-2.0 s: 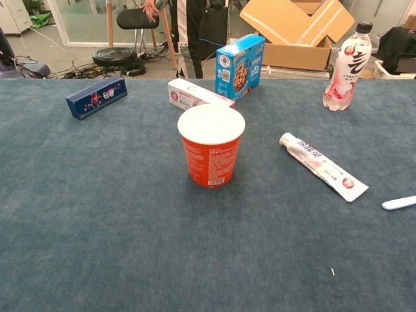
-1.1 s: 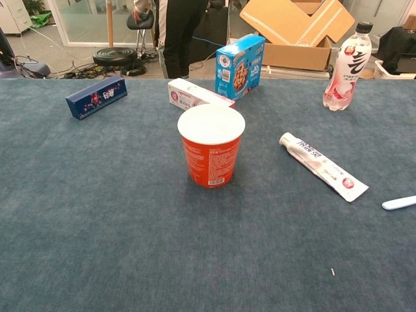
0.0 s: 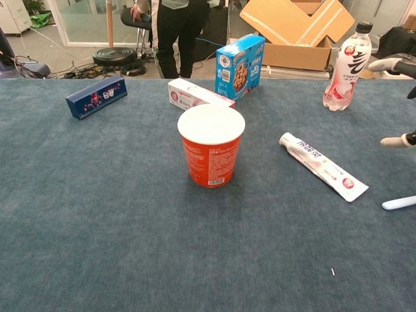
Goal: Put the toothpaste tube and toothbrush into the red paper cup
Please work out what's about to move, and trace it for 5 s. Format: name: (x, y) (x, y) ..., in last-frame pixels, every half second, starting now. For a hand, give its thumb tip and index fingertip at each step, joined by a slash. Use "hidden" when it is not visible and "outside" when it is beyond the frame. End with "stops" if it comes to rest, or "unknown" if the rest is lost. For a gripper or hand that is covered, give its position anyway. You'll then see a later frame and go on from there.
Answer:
white toothpaste tube: (323, 167) (323, 167) (323, 167) (323, 167) (332, 153) (334, 156) stops
five-fingered robot hand: (382, 142)/(370, 68) (326, 153)/(315, 88) (304, 164)/(291, 104) (306, 169)/(292, 111) (338, 155)/(324, 99) (341, 155)/(323, 97) (334, 163)/(303, 122) (332, 167)/(306, 142) (324, 168)/(307, 150) (321, 169)/(311, 154) (323, 168)/(317, 154)

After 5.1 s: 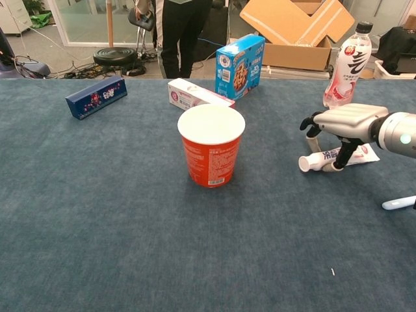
white toothpaste tube: (338, 157) (336, 144) (328, 118) (315, 87) (293, 54) (256, 31) (233, 53) (231, 81) (231, 107) (221, 123) (211, 127)
five-fingered robot hand: (323, 168)/(318, 153) (324, 149)/(318, 132) (325, 115)/(323, 97) (317, 84)/(316, 63) (296, 47)/(297, 26) (263, 10)/(263, 2) (234, 46)/(232, 25) (229, 77)/(226, 53) (228, 102)/(225, 81) (219, 118)/(215, 98) (207, 127)/(205, 105)

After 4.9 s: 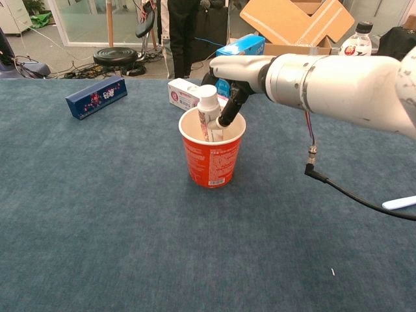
white toothpaste tube: (213, 127) (203, 129) (195, 130) stops
five-fingered robot hand: (209, 125)/(206, 104) (203, 133)/(199, 107) (210, 130)/(201, 107) (234, 108)/(221, 83) (298, 94)/(282, 68) (376, 124)/(356, 98) (411, 163)/(393, 139) (415, 191)/(403, 169) (415, 206)/(405, 187) (414, 211)/(400, 194) (410, 212)/(397, 197)

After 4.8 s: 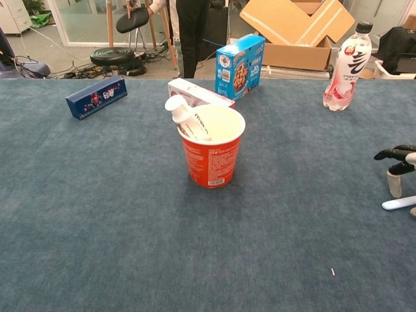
light blue toothbrush: (408, 201) (409, 201) (410, 202) (411, 204) (411, 203) (410, 183) (393, 154) (353, 105) (295, 79) (238, 65) (214, 73)
five-fingered robot hand: (411, 212)/(397, 196) (408, 212)/(397, 198) (406, 212)/(398, 199) (405, 212)/(399, 200) (404, 211)/(401, 198) (397, 190)/(395, 177) (380, 157)/(379, 144) (344, 104)/(343, 88) (287, 74)/(285, 56) (229, 56)/(227, 38) (204, 64)/(203, 48)

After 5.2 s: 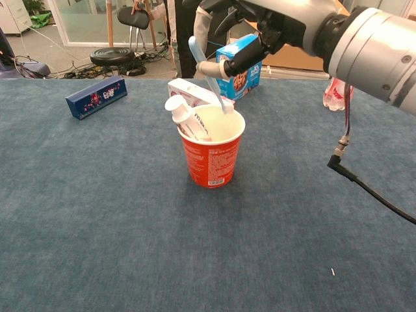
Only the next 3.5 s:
light blue toothbrush: (209, 75) (207, 97) (223, 112) (229, 131) (223, 144) (212, 148) stops
five-fingered robot hand: (198, 67)/(198, 52) (196, 88)/(196, 76) (220, 103)/(221, 91) (236, 121)/(233, 107) (254, 127)/(242, 102) (312, 127)/(291, 92) (375, 135)/(348, 96) outside

